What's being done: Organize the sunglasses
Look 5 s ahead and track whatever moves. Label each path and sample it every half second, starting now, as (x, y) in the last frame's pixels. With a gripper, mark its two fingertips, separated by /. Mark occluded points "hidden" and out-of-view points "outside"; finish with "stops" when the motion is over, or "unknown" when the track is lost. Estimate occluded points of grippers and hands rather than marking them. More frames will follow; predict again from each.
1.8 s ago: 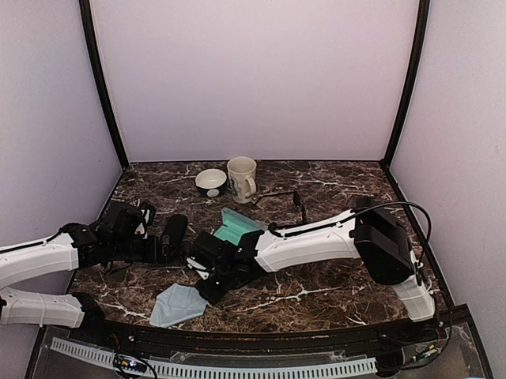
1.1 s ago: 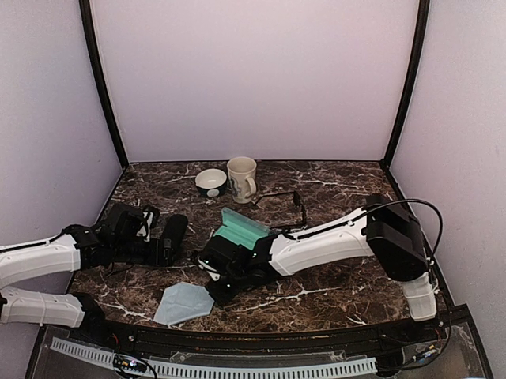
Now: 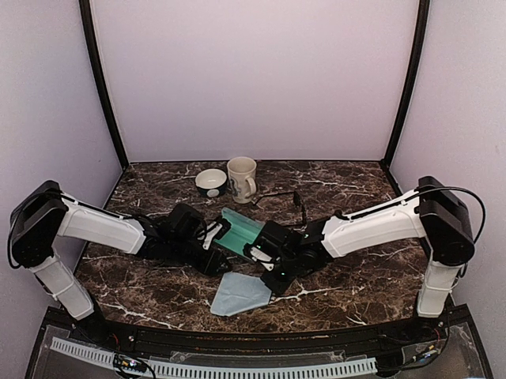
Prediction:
light blue cleaning cloth: (240, 294) (240, 294) (241, 293) (242, 289) (241, 277) (241, 292) (243, 299) (236, 295) stops
robot's left gripper: (222, 263)/(231, 269) (228, 269)/(235, 274) (230, 271)/(234, 273) (230, 269)/(231, 270) (229, 255)/(229, 255) (223, 282)/(224, 282) (218, 280)/(218, 281) (224, 268)/(225, 268) (224, 271)/(224, 271) stops
robot's right gripper: (270, 282)/(270, 282) (269, 283)/(270, 283) (270, 282)/(270, 282) (270, 274)/(270, 273) (266, 263)/(266, 263) (262, 288)/(263, 287) (275, 275)/(276, 275) (265, 276)/(270, 272) (253, 288)/(259, 284) (250, 286)/(255, 283) (255, 280)/(255, 280)

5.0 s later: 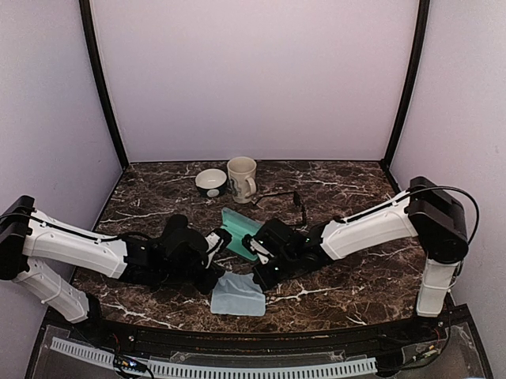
robot's right gripper: (256, 280)/(256, 279) (263, 271)/(263, 271) (267, 275)/(268, 274) (264, 279)/(265, 278) (264, 276)/(266, 274) (264, 271)/(267, 269) (261, 271)/(268, 268) (261, 273)/(268, 270) (261, 272)/(267, 270) stops

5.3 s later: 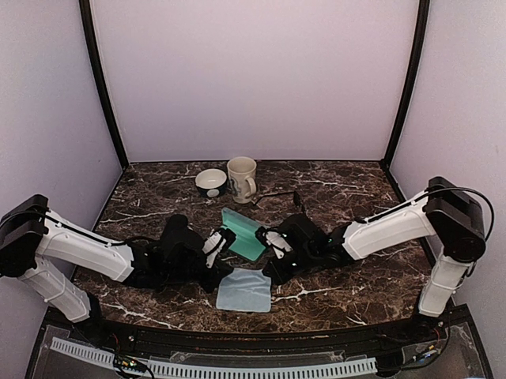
robot's left gripper: (231, 268)/(232, 269) (230, 271)/(232, 273) (230, 274)/(230, 274) (231, 276)/(231, 277) (229, 277)/(229, 278) (229, 278)/(229, 278) (223, 269)/(231, 279) (221, 260)/(232, 269) (225, 258)/(233, 264) (231, 262)/(237, 267) (231, 264)/(234, 268)

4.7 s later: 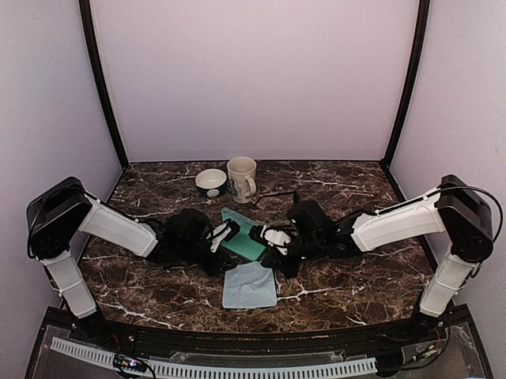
robot's left gripper: (231, 262)/(236, 266) (231, 265)/(234, 268) (232, 266)/(232, 267) (229, 275)/(230, 275) (231, 268)/(231, 269) (235, 262)/(235, 263) (232, 266)/(233, 266) (234, 270)/(234, 271) (235, 273)/(235, 274) (238, 274)/(238, 275) (240, 280)/(240, 281)
robot's right gripper: (263, 264)/(263, 264) (263, 265)/(263, 265) (264, 265)/(264, 265) (267, 266)/(267, 265) (265, 264)/(265, 263) (264, 262)/(264, 261) (266, 262)/(267, 262) (269, 266)/(270, 264) (270, 261)/(270, 261) (273, 266)/(273, 266) (273, 272)/(274, 271)

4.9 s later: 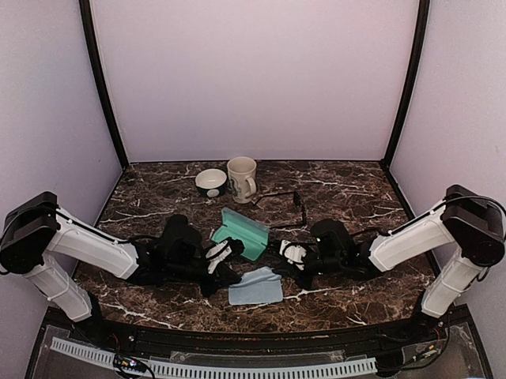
robot's left gripper: (240, 279)/(240, 280) (238, 287)/(238, 288) (236, 291)/(237, 293) (237, 294)/(238, 297) (235, 298)/(235, 300) (237, 303)/(237, 304) (235, 303)/(237, 310) (231, 284)/(239, 296) (226, 281)/(235, 293) (226, 285)/(234, 296) (232, 283)/(237, 291)
robot's right gripper: (273, 271)/(274, 271) (273, 280)/(274, 278) (274, 284)/(275, 281) (274, 283)/(274, 281) (275, 287)/(275, 287) (276, 293)/(276, 293) (278, 293)/(279, 291) (276, 282)/(282, 276) (272, 289)/(278, 282) (274, 283)/(277, 280) (274, 280)/(276, 279)

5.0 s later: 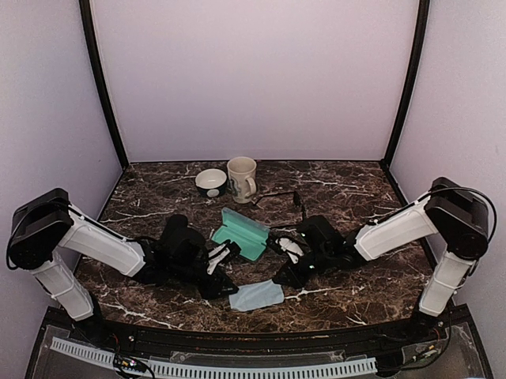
robot's left gripper: (232, 283)/(237, 291) (231, 283)/(238, 291) (218, 248)/(232, 257) (209, 231)/(224, 234) (213, 238)/(226, 241) (214, 246)/(225, 249) (202, 248)/(217, 252) (219, 272)/(230, 280) (224, 283)/(233, 291) (228, 286)/(234, 291) (232, 287)/(235, 290)
robot's right gripper: (274, 280)/(276, 279) (272, 281)/(277, 276) (269, 260)/(278, 257) (266, 251)/(277, 249) (269, 249)/(280, 248) (270, 251)/(280, 249) (274, 267)/(284, 264) (274, 278)/(282, 275) (274, 281)/(279, 278) stops

